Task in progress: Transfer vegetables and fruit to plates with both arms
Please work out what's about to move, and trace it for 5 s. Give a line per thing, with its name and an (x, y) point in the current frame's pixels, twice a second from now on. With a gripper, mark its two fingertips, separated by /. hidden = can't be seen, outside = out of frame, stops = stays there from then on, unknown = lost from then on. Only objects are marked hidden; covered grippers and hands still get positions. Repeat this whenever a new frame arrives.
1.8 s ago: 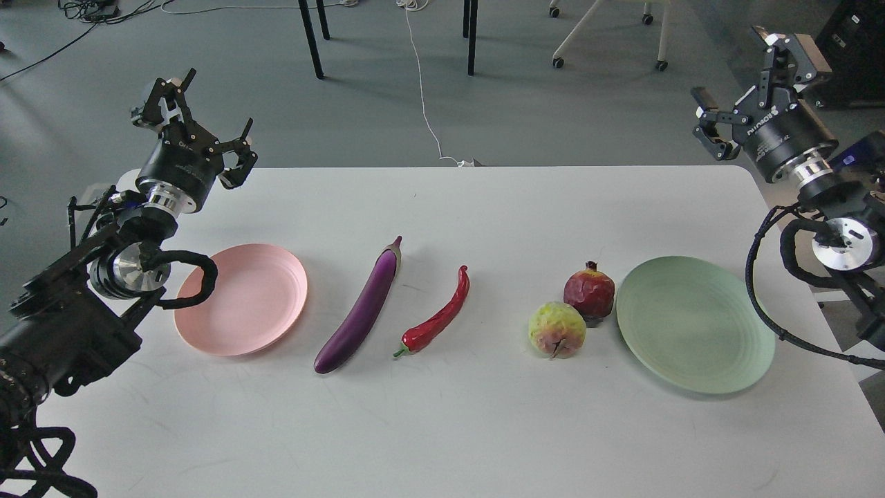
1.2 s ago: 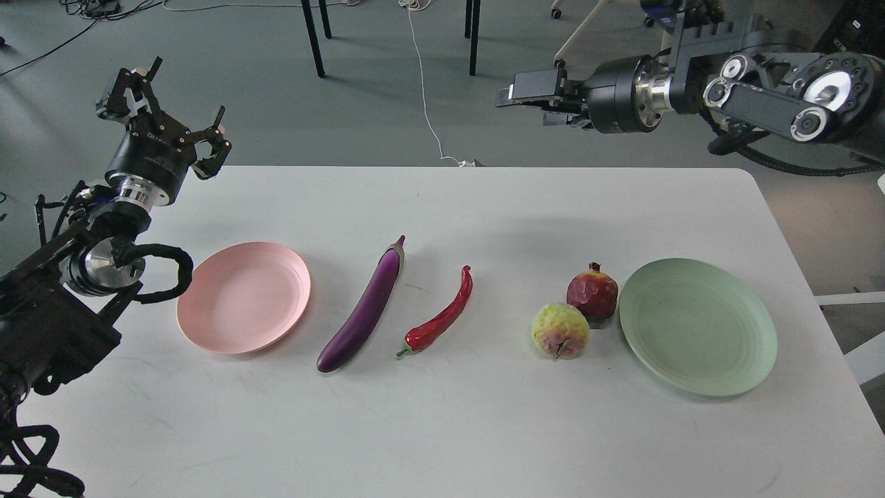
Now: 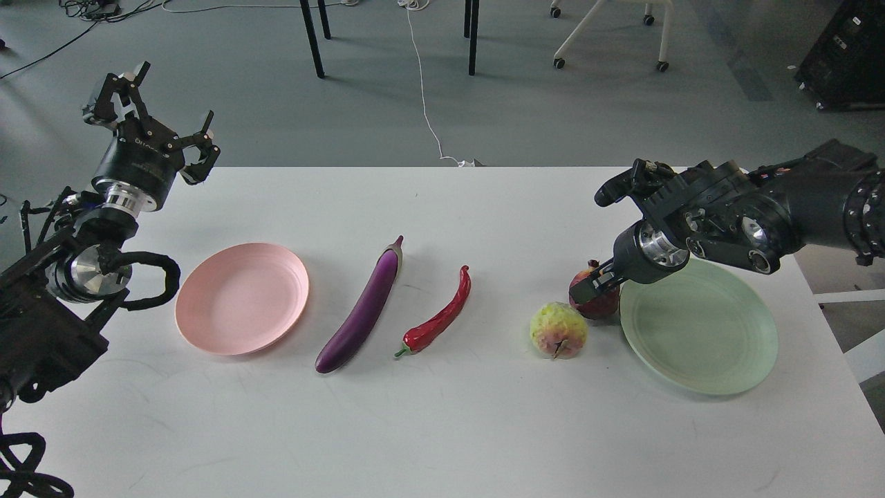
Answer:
dark red pomegranate: (593, 293) (659, 269) (697, 294) (698, 296) (701, 298) (701, 299) (701, 299) (701, 296) (700, 291) (698, 286) (698, 285)
yellow-green round fruit: (559, 331) (559, 331) (559, 331) (559, 331) (559, 331) (562, 331) (591, 306) (664, 325) (693, 341) (682, 338) (684, 339)
robot's left gripper: (147, 67)/(209, 110) (148, 67)/(210, 111) (154, 69)/(214, 113) (145, 67)/(206, 111) (137, 64)/(199, 109) (129, 65)/(192, 110) (124, 65)/(186, 109) (121, 68)/(184, 112) (114, 65)/(177, 110) (119, 58)/(179, 106) (234, 55)/(249, 108)
robot's right gripper: (580, 295)/(601, 283) (625, 245)/(649, 234) (686, 305)/(733, 287) (643, 274)/(687, 252) (543, 312)/(578, 284) (545, 339)/(566, 320) (562, 295)/(582, 278) (672, 334)/(697, 313) (668, 342)/(709, 315) (624, 245)/(668, 226) (587, 144)/(621, 160)

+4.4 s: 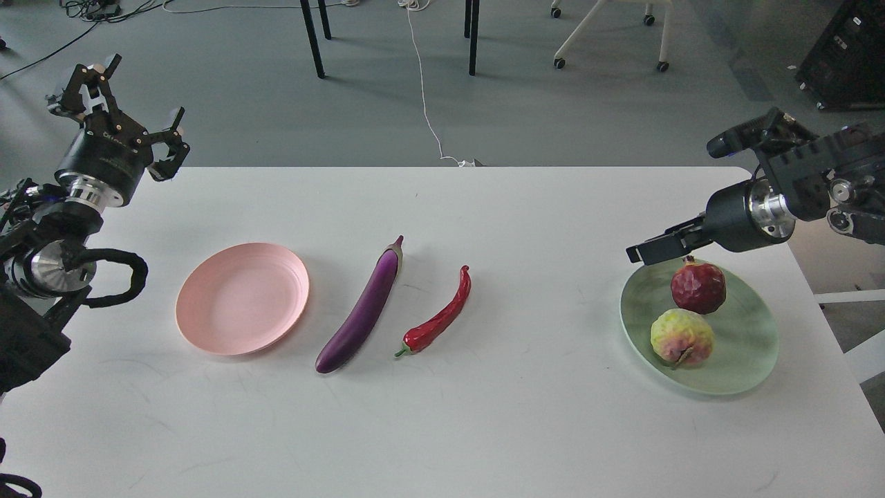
long purple eggplant: (364, 308) (364, 308) (364, 308) (360, 294) (357, 280) (320, 254) (244, 284) (234, 299) stops
robot's left gripper: (118, 60)/(180, 107) (210, 43)/(233, 100) (346, 220)/(312, 222) (399, 291)/(363, 267) (388, 297)/(378, 290) (357, 245)/(352, 243) (245, 282)/(233, 278) (271, 281)/(233, 271) (332, 213)/(297, 200) (475, 302)/(452, 275) (446, 325)/(443, 322)
robot's right gripper: (635, 263)/(678, 242) (588, 151)/(624, 163) (627, 91)/(624, 144) (788, 52)/(722, 102) (829, 66)/(755, 105) (827, 69)/(754, 107) (810, 73)/(739, 111) (804, 80)/(735, 118) (796, 91)/(728, 128) (799, 108)/(732, 144) (799, 109)/(732, 144)

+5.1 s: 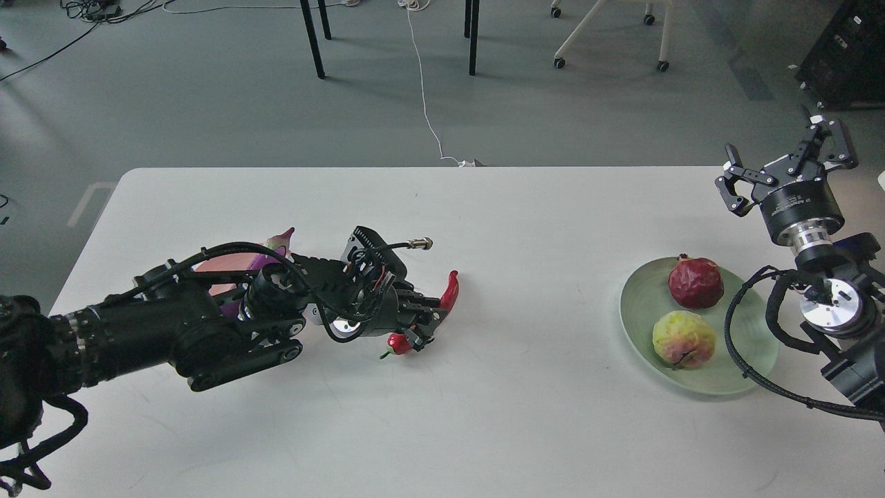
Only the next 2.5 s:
red chili pepper: (427, 320) (379, 262) (273, 310) (265, 308) stops
robot's left gripper: (439, 321)/(436, 317) (395, 258)/(391, 255) (289, 306)/(277, 298) (308, 262)/(267, 242) (327, 62)/(324, 116) (239, 42)/(286, 95)
robot's right gripper: (799, 108)/(732, 144) (802, 103)/(735, 139) (795, 101)/(728, 138) (804, 100)/(737, 137) (823, 50)/(748, 89) (766, 39)/(696, 79)

